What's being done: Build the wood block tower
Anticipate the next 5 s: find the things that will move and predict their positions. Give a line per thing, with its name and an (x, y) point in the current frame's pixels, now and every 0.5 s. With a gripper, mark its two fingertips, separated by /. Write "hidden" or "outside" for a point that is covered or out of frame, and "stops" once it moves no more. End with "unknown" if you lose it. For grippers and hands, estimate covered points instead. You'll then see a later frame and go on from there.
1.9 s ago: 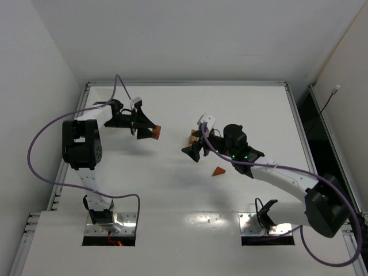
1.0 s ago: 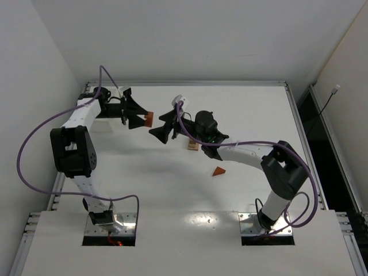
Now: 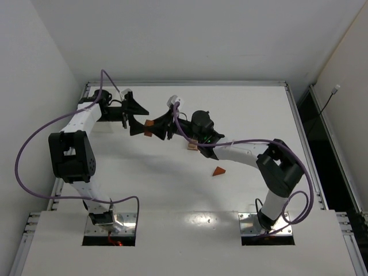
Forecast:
orange-brown wooden block: (148, 128) (189, 132) (247, 143) (242, 142) stops
robot's left gripper: (150, 129)/(149, 114) (143, 126)/(149, 118) (123, 122)/(141, 120) (118, 126)/(137, 124) (117, 129)/(136, 128) (119, 131)/(138, 129) (122, 127)/(140, 126) stops
robot's right gripper: (148, 128)/(150, 124) (192, 120)/(196, 117) (242, 138)/(247, 137) (235, 140)/(239, 140) (237, 139)/(240, 139) (234, 136)/(245, 136) (235, 148)/(246, 148) (234, 146)/(244, 144) (235, 143)/(245, 142) (235, 140)/(243, 140) (238, 141)/(242, 141)

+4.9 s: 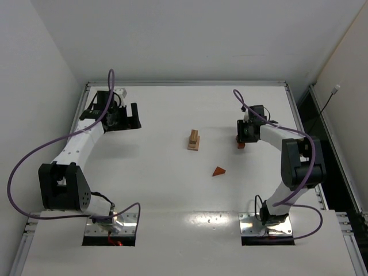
orange-brown wooden block: (240, 141) (239, 141) (229, 135) (218, 129) (198, 130) (195, 131) stops
robot's left gripper: (123, 128)/(141, 126) (123, 128)/(141, 126) (119, 129)/(138, 126) stops
robot's right gripper: (238, 141)/(242, 141) (238, 141)/(239, 141) (236, 127)/(239, 128) (216, 126)/(219, 127) (195, 128)/(198, 129) (194, 129)/(198, 130) (195, 131)/(198, 132) (192, 130)/(195, 131) stops

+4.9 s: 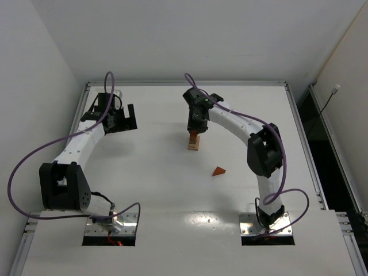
red triangular wooden block: (219, 171) (219, 171) (219, 171) (219, 171) (219, 171) (219, 171) (219, 171) (218, 171) (217, 173) (215, 169) (216, 163)
robot's left gripper: (118, 130)/(137, 127) (118, 128)/(137, 125) (117, 129)/(136, 126) (124, 133)/(142, 132) (128, 132)/(145, 131) (128, 130)/(145, 129) (128, 129)/(145, 128) (128, 129)/(145, 128) (128, 127)/(145, 126) (129, 128)/(146, 126) (132, 132)/(149, 131)
robot's right gripper: (191, 132)/(195, 133) (188, 133)/(198, 135) (190, 134)/(203, 133) (227, 168)/(230, 156) (226, 176)/(223, 169) (222, 170)/(221, 165) (223, 172)/(223, 167) (221, 174)/(221, 168) (219, 176)/(220, 172) (220, 173)/(220, 172) (220, 165)/(220, 165)

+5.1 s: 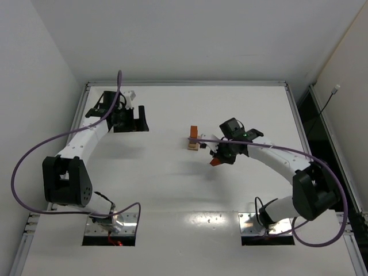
red triangular wooden block: (216, 162) (214, 137) (202, 139) (192, 145) (189, 147) (188, 148) (186, 150) (184, 152) (185, 150) stops
robot's left gripper: (132, 131)/(149, 130) (149, 135)/(160, 135) (164, 127)/(166, 125) (166, 130)/(172, 136) (182, 141)/(186, 152) (182, 140)/(186, 152) (182, 140)/(186, 152) (183, 141)/(187, 150) stops
robot's right gripper: (220, 162)/(220, 162) (221, 138)/(221, 138) (209, 142)/(209, 142) (198, 147)/(198, 147) (195, 149)/(195, 149) (195, 148)/(195, 148) (193, 152)/(193, 152) (191, 153)/(191, 153) (192, 151)/(192, 151) stops

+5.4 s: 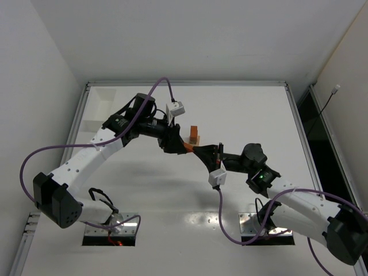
red triangular wooden block: (186, 148) (185, 146) (176, 138) hidden hidden hidden hidden hidden hidden hidden hidden
robot's left gripper: (184, 145)/(187, 151) (185, 146)/(186, 149) (175, 138)/(178, 140) (183, 127)/(187, 128) (189, 129)/(193, 130) (189, 132)/(193, 133) (190, 130)/(195, 130) (193, 130)/(198, 130) (193, 131)/(199, 131) (187, 130)/(204, 132) (188, 129)/(201, 130)
robot's right gripper: (192, 151)/(192, 151) (192, 154)/(192, 147) (207, 132)/(211, 125) (241, 126)/(254, 123) (259, 127)/(271, 129) (262, 128)/(273, 129) (259, 129)/(271, 131) (258, 130)/(269, 132) (257, 131)/(267, 132) (255, 132)/(265, 133) (253, 131)/(264, 132)

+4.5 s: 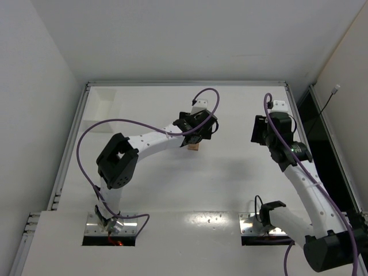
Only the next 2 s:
robot's left gripper: (187, 130)/(204, 132) (187, 129)/(201, 130) (188, 128)/(197, 128) (188, 123)/(204, 125) (169, 104)/(190, 108)
robot's right gripper: (254, 132)/(265, 133) (253, 131)/(263, 132) (253, 131)/(263, 132) (252, 131)/(263, 132) (245, 130)/(261, 127)

